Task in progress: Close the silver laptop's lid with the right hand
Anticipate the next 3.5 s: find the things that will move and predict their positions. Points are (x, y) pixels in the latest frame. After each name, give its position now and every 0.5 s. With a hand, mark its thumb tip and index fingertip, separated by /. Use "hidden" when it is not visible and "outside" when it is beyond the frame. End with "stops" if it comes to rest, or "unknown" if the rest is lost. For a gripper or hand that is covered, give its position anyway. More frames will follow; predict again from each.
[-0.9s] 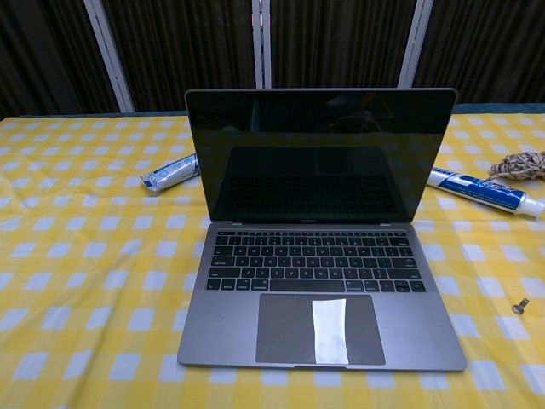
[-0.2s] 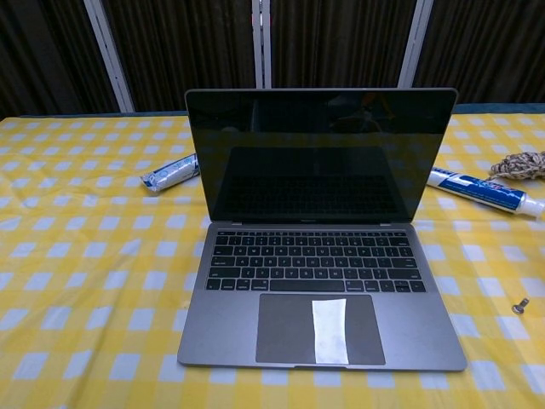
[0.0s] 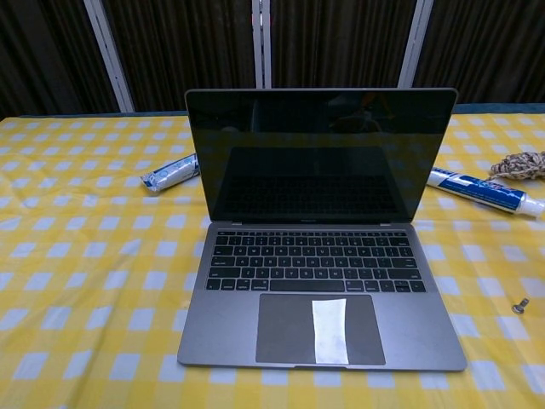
silver laptop: (318, 228) (318, 228) (319, 231) (319, 243) (319, 290) (319, 298) stops
right robot hand: outside (496, 26)/(406, 26) (420, 52)/(351, 65) (412, 79)/(338, 102) (421, 156)/(334, 180) (425, 237)/(338, 259) (441, 297)/(357, 307) (528, 126)/(446, 125)

